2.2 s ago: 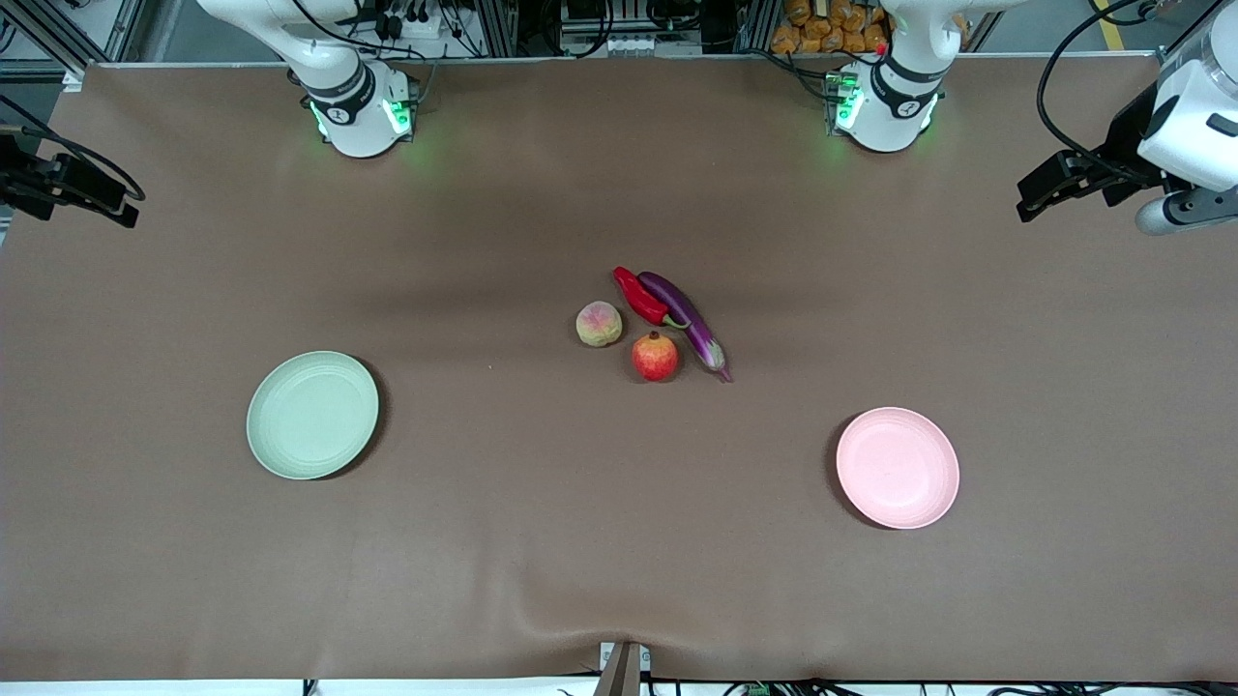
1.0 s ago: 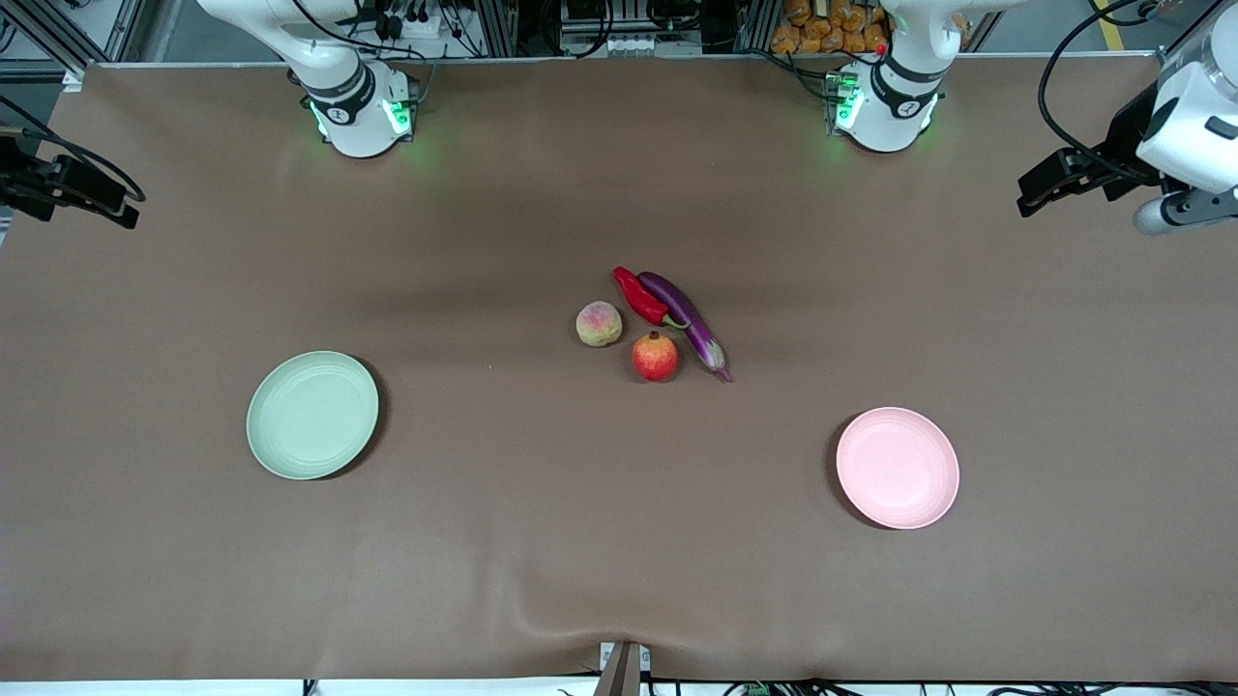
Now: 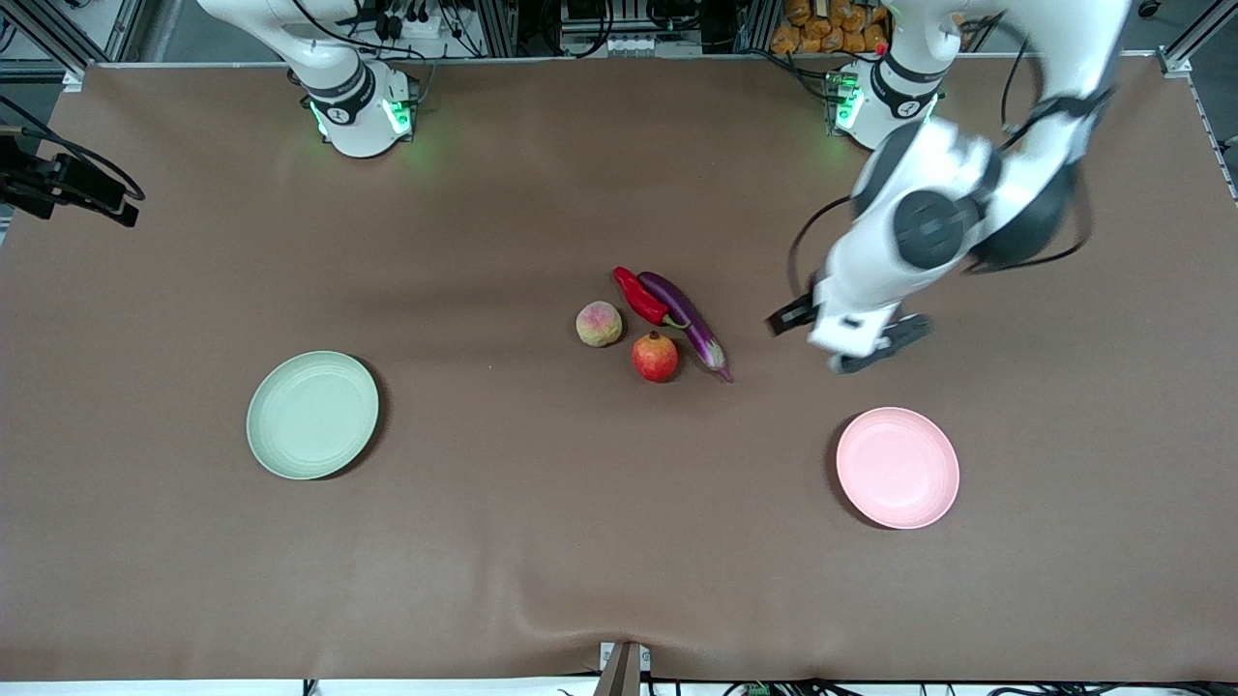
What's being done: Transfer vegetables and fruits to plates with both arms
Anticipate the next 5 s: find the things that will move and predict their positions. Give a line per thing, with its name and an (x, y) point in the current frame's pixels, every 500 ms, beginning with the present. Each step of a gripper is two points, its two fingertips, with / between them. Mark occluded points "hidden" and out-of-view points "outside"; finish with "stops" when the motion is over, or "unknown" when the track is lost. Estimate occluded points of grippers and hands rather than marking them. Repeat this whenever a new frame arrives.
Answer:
purple eggplant: (685, 321) (685, 321) (700, 325) (717, 330) (747, 340) (873, 395) (911, 430) (911, 443) stops
robot's left gripper: (778, 326)/(828, 300) (703, 349)/(735, 321) (690, 348)/(715, 324) (695, 347)/(708, 335) (764, 371)/(779, 360) (888, 428)/(904, 417) (926, 467)/(941, 458) (920, 476)/(943, 463) (911, 485)/(956, 461) (828, 435)/(872, 405) (756, 384)/(794, 345)
robot's right gripper: (55, 212)/(133, 219) (52, 211)/(130, 219) (50, 211)/(129, 218) (50, 210)/(129, 217) (53, 211)/(132, 218) (147, 275)/(215, 274) (328, 355)/(388, 346) (494, 378)/(547, 363) (581, 349)/(631, 349) (628, 340)/(677, 341) (628, 355)/(677, 352)

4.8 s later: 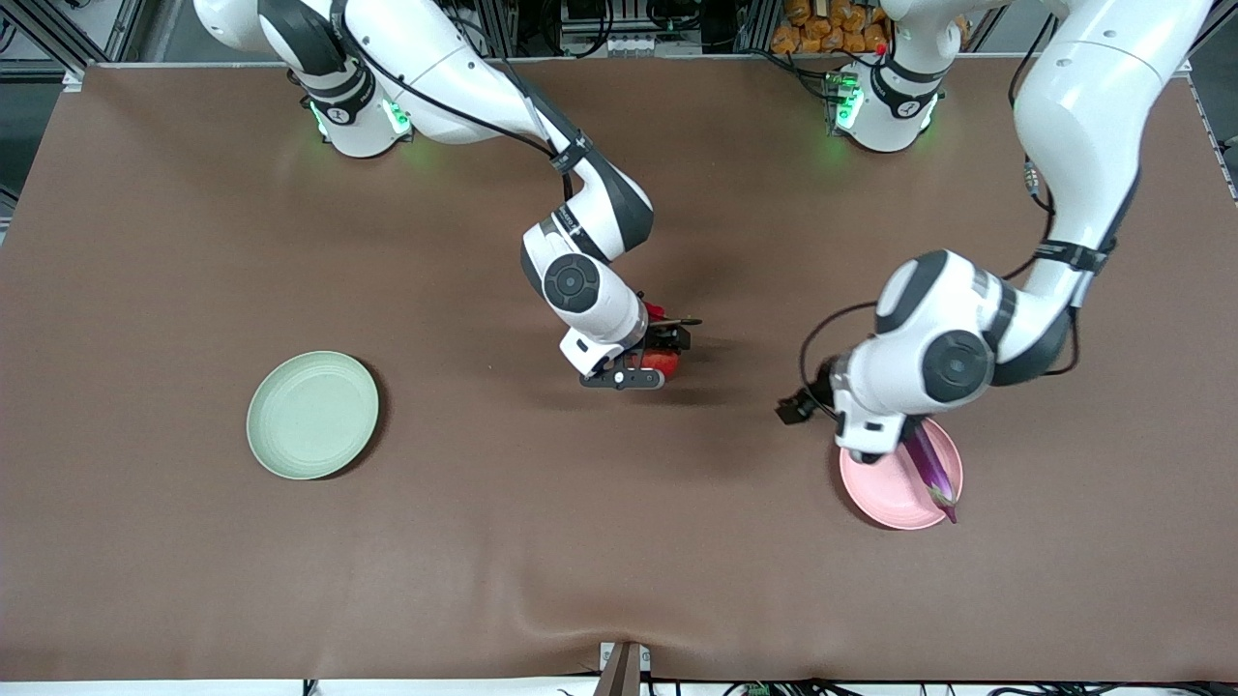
red chili pepper: (636, 307) (636, 307) (636, 307) (636, 307) (636, 307) (639, 307) (647, 308) (683, 333) (783, 370) (881, 405) (895, 424)
red pomegranate: (656, 356) (658, 358) (619, 387) (528, 416) (400, 415) (320, 403) (280, 404) (270, 400) stops
robot's left gripper: (788, 408)/(829, 373) (728, 365)/(762, 324) (708, 343)/(737, 302) (675, 323)/(699, 282) (675, 335)/(690, 298) (666, 336)/(677, 305) (679, 337)/(680, 334) (714, 365)/(716, 362) (812, 406)/(815, 402) (907, 458)/(911, 455) (921, 476)/(925, 474)
robot's right gripper: (628, 349)/(677, 348) (633, 357)/(681, 353) (620, 378)/(664, 377) (517, 417)/(563, 414) (363, 422)/(407, 415) (278, 398)/(318, 389) (259, 408)/(298, 397) (263, 425)/(309, 407) (413, 394)/(461, 377) (518, 353)/(566, 347) (573, 317)/(621, 317)

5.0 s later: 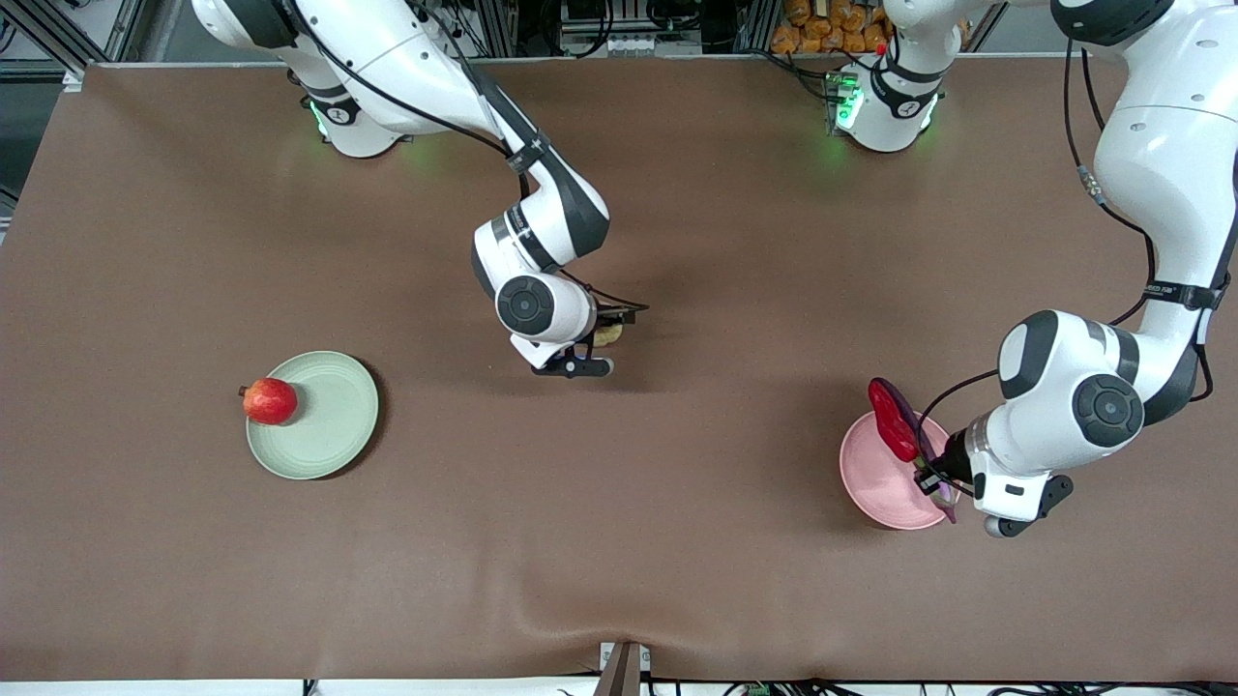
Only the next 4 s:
red chili pepper: (896, 425) (894, 439) (892, 444) (891, 449) stops
pink-green peach: (600, 323) (600, 323) (513, 348) (425, 374) (338, 399) (334, 408) (333, 417) stops
robot's left gripper: (921, 478)/(925, 475) (917, 490)/(921, 487) (914, 495)/(923, 489) (903, 503)/(941, 475) (923, 444)/(982, 415) (936, 347)/(1014, 332) (944, 325)/(1024, 310) (1035, 293)/(1117, 281) (1050, 238)/(1130, 224)
robot's right gripper: (572, 318)/(620, 317) (572, 323)/(620, 323) (578, 325)/(617, 328) (454, 370)/(499, 372) (311, 401)/(354, 394) (296, 419)/(340, 407) (264, 431)/(317, 416) (118, 341)/(188, 331) (67, 236)/(145, 235)

